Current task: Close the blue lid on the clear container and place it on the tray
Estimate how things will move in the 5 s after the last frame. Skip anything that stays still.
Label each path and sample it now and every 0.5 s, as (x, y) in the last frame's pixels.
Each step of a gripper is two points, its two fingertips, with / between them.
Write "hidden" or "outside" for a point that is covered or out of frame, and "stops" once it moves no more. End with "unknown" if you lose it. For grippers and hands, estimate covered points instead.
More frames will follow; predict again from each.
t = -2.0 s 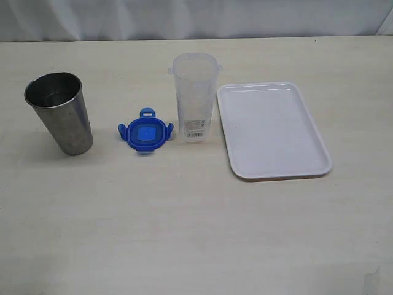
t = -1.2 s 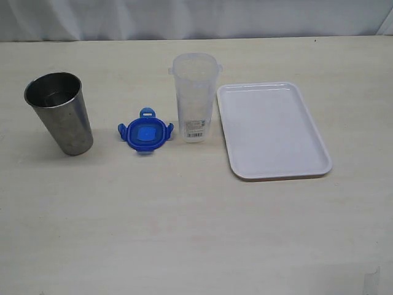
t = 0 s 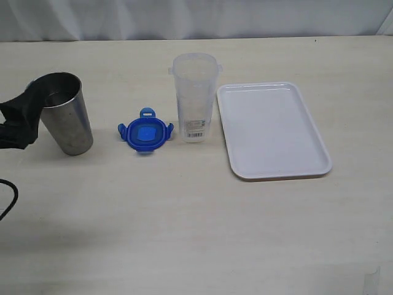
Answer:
black robot gripper: (43, 85)/(0, 80) (54, 104)/(0, 98) (65, 122)/(3, 113) (77, 134)/(18, 119) (84, 136)/(29, 122) (91, 123)/(36, 110) (96, 115)/(42, 102) (98, 112)/(44, 99) (99, 109)/(45, 96) stops

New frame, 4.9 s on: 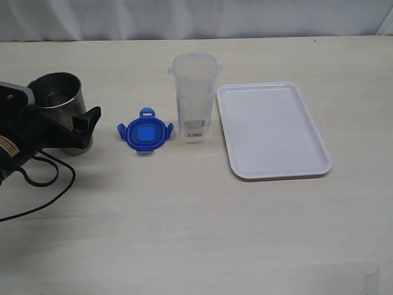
stainless steel cup: (61, 112) (64, 113) (62, 109) (58, 80) (68, 32) (102, 9) (134, 15) (152, 28) (157, 29) (158, 28) (158, 26)
black robot gripper: (99, 109)/(46, 96) (94, 107)/(49, 96) (91, 101)/(47, 90) (89, 69)/(46, 60) (98, 20)/(56, 14) (130, 6)/(88, 4) (163, 6)/(121, 1) (181, 16)/(139, 5) (185, 24)/(145, 6) (184, 31)/(149, 4) (182, 34)/(152, 2)

